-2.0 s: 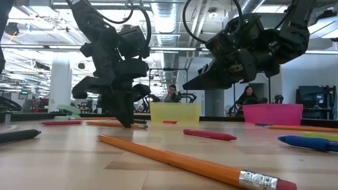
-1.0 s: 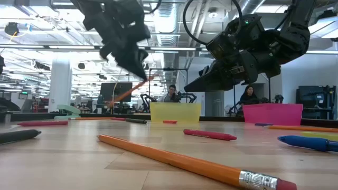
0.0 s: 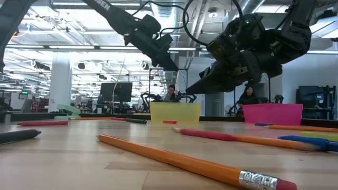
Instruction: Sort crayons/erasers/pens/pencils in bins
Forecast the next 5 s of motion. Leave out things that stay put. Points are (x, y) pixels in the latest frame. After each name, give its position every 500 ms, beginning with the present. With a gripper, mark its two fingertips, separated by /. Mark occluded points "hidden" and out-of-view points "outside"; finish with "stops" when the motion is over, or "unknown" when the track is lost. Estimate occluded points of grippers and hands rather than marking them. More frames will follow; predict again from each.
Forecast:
orange pencil: (246, 139) (249, 145) (253, 152) (255, 155) (255, 155) (255, 155) (254, 155) (254, 152) (253, 149) (246, 124) (234, 96)
dark pink crayon: (208, 135) (181, 138) (154, 141) (138, 144) stops
robot's left gripper: (178, 70)/(178, 70) (182, 68)/(182, 68) (161, 57)/(161, 57) (134, 47)/(134, 47) (132, 46)/(132, 46) (133, 49)/(133, 49) (132, 49)/(132, 49) (132, 51)/(132, 51) (132, 51)/(132, 51) (131, 51)/(131, 51) (135, 43)/(132, 38)
robot's right gripper: (188, 90)/(188, 90) (190, 93)/(190, 93) (192, 104)/(192, 104) (194, 92)/(194, 93) (243, 67)/(243, 67) (257, 89)/(258, 93) (270, 107)/(274, 115) (293, 184)/(293, 173) (286, 179)/(286, 177) (251, 127)/(252, 127) (220, 85)/(221, 86)

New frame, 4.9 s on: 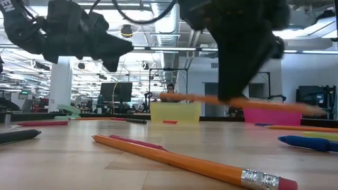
orange pencil: (240, 103) (207, 66) (165, 45) (139, 34) (134, 31) (141, 40) (148, 49) (155, 70) (165, 90) (163, 99) hidden
robot's left gripper: (133, 47)/(132, 44) (137, 37)/(133, 30) (134, 33)/(129, 22) (135, 24)/(125, 7) (130, 4)/(127, 1) outside (153, 17)/(152, 16) (169, 55)/(169, 55) (181, 73)/(182, 73) (176, 89)/(176, 89) (176, 96)/(176, 96)
robot's right gripper: (226, 102)/(227, 103) (201, 61)/(202, 62) (157, 46)/(159, 46) (137, 37)/(139, 38) (129, 25)/(130, 25) (123, 18)/(133, 26) (165, 27)/(176, 34) (203, 59)/(204, 59) (205, 56)/(205, 56) (199, 60)/(199, 60) (198, 58)/(199, 58)

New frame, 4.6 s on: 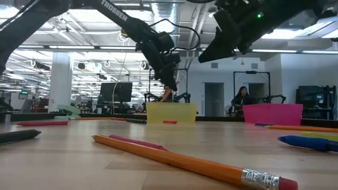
purple eraser: (264, 125) (264, 125) (264, 125) (264, 125) (264, 125) (264, 125) (264, 125) (264, 125) (264, 125) (264, 125) (250, 116)
robot's left gripper: (175, 91)/(175, 91) (176, 96)/(177, 96) (174, 95)/(175, 96) (180, 70)/(180, 70) (164, 63)/(164, 63) (152, 55)/(152, 55) (151, 57)/(151, 57) (151, 57)/(151, 57) (151, 59)/(151, 59) (150, 62)/(150, 62) (150, 62)/(150, 62)
robot's right gripper: (199, 59)/(199, 59) (199, 58)/(199, 58) (198, 61)/(198, 61) (207, 77)/(207, 77) (203, 78)/(203, 78) (210, 65)/(210, 65) (252, 96)/(252, 96) (262, 115)/(262, 115) (263, 119)/(271, 119) (260, 128)/(269, 127) (258, 125)/(261, 125)

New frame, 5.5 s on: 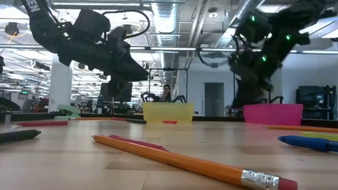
purple eraser: (235, 108) (200, 59) (196, 51) (195, 48) (194, 46) (193, 45) (188, 58) (179, 80) (155, 75) hidden hidden
robot's left gripper: (148, 78)/(148, 75) (155, 63)/(156, 50) (171, 56)/(172, 43) (189, 52)/(190, 38) (189, 50)/(190, 36) (190, 45)/(190, 41) (189, 49)/(189, 48) (174, 82)/(174, 81) (150, 74)/(149, 74) (73, 63)/(73, 63) outside
robot's right gripper: (231, 106)/(233, 107) (197, 57)/(198, 58) (194, 49)/(195, 50) (194, 47)/(194, 47) (193, 45)/(193, 45) (192, 43)/(192, 43) (190, 40)/(191, 41) (195, 46)/(196, 48) (213, 65)/(213, 66) (212, 82)/(212, 82) (211, 84)/(211, 84)

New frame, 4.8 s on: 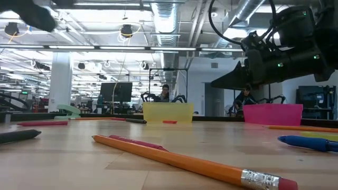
robot's left gripper: outside outside outside outside outside (115, 21)/(115, 21) (143, 56)/(143, 56) (140, 70)/(140, 70) (128, 83)/(129, 83) (129, 84)/(129, 83) (125, 96)/(125, 95)
robot's right gripper: (211, 83)/(211, 83) (211, 84)/(212, 84) (211, 84)/(211, 84) (211, 84)/(211, 84) (211, 84)/(211, 84) (210, 79)/(210, 79) (211, 85)/(211, 85) (212, 89)/(212, 89) stops

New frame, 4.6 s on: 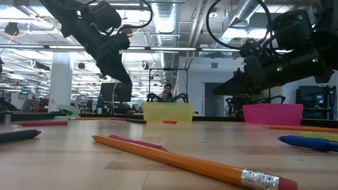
orange pencil: (93, 119) (93, 119) (93, 119) (93, 119) (93, 119) (93, 119) (93, 119) (93, 118) (99, 109) (115, 87) (133, 63)
robot's left gripper: (129, 84)/(130, 83) (121, 96)/(122, 95) (98, 98)/(101, 99) (92, 112)/(95, 113) (89, 116)/(92, 117) (90, 114)/(92, 115) (91, 120)/(94, 121) (92, 120)/(92, 120) (89, 111)/(89, 111) (109, 84)/(110, 84) (136, 61)/(136, 61)
robot's right gripper: (213, 91)/(213, 91) (212, 91)/(212, 91) (214, 94)/(214, 94) (214, 93)/(214, 93) (214, 94)/(214, 94) (214, 94)/(214, 94) (214, 94)/(214, 94) (214, 95)/(214, 95) (214, 95)/(214, 95) (215, 95)/(215, 95) (198, 78)/(198, 79)

